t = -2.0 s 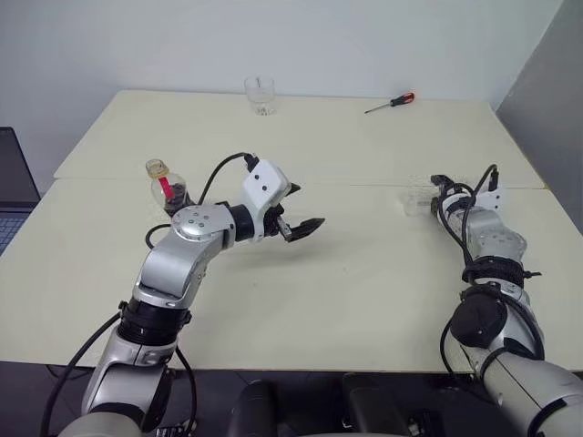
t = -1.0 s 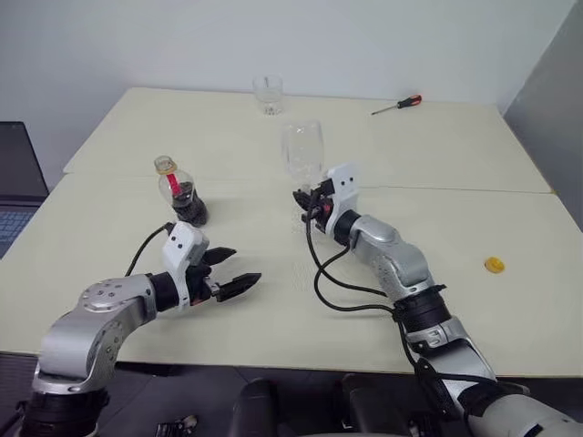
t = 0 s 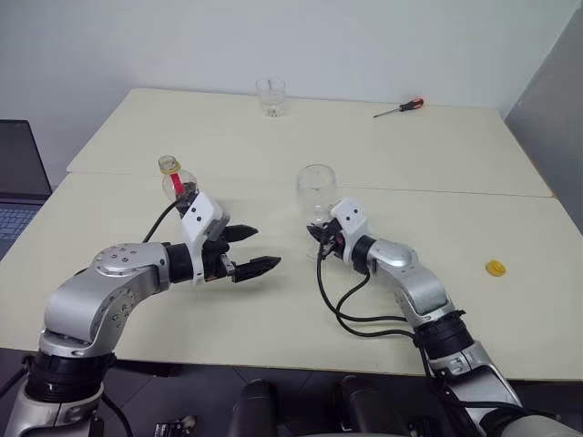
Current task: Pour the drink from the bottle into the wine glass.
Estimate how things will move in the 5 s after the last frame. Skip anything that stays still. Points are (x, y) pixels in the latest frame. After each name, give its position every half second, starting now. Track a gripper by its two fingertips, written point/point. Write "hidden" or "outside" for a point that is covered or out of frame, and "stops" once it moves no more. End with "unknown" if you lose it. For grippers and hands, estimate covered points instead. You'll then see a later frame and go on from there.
clear wine glass: (318, 207) (322, 208) (324, 208) (325, 208) (325, 208) (325, 208) (327, 208) (330, 208) (326, 208) stops
plastic drink bottle with red label: (185, 191) (181, 192) (182, 192) (183, 191) (184, 191) (182, 192) (196, 173) (225, 127) (274, 137) (291, 137) (295, 137)
left gripper: (259, 230)/(281, 259) (261, 229)/(281, 259) (229, 220)/(257, 245) (190, 207)/(227, 226) (160, 197)/(204, 211) (174, 192)/(213, 199) (189, 173)/(223, 179) (214, 129)/(244, 138) (271, 128)/(284, 145) (291, 124)/(296, 143) (298, 124)/(297, 144)
right gripper: (306, 227)/(313, 224) (304, 249)/(328, 229) (312, 223)/(335, 193) (319, 189)/(339, 148) (324, 162)/(343, 112) (323, 175)/(340, 124) (337, 188)/(357, 140) (375, 191)/(404, 150) (395, 223)/(431, 189) (381, 244)/(417, 212) (374, 250)/(407, 216)

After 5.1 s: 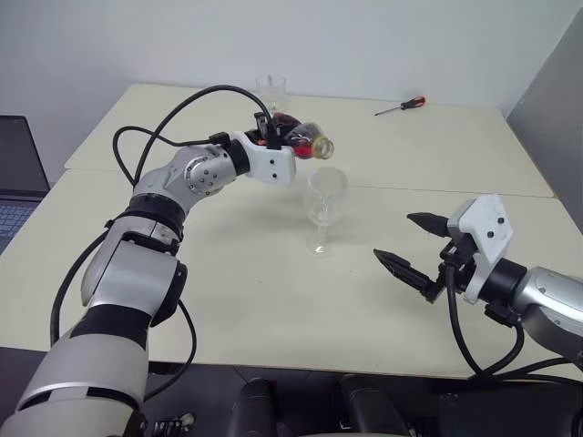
plastic drink bottle with red label: (295, 137) (300, 141) (301, 139) (299, 136) (298, 134) (297, 132) (297, 130) (295, 128) (297, 116) (251, 82) (188, 161)
left gripper: (299, 125)/(297, 145) (309, 127)/(300, 147) (312, 125)/(301, 146) (310, 124)/(299, 145) (307, 123)/(297, 143) (305, 118)/(296, 140) (304, 116)/(295, 137) (302, 116)/(293, 137) (303, 97)/(300, 120) (240, 87)/(268, 95) (176, 162)/(204, 165)
right gripper: (373, 250)/(406, 216) (370, 242)/(404, 208) (368, 244)/(402, 210) (369, 245)/(403, 211) (369, 246)/(403, 210) (369, 244)/(403, 208) (368, 243)/(401, 208) (366, 243)/(398, 208) (366, 242)/(399, 207) (363, 217)/(397, 179) (319, 214)/(338, 156)

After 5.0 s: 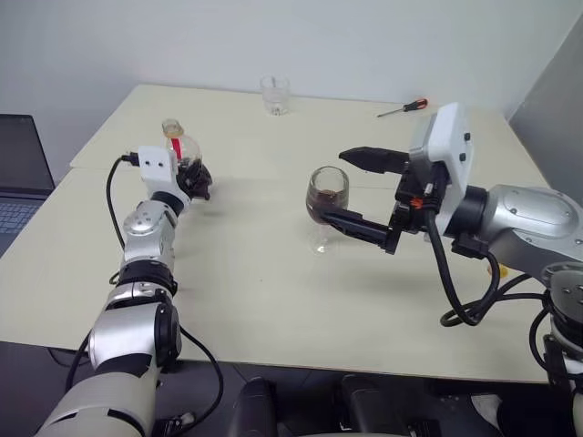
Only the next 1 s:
plastic drink bottle with red label: (188, 161) (185, 174) (186, 178)
left gripper: (176, 162)/(204, 165) (171, 173)/(201, 175) (165, 177)/(203, 178)

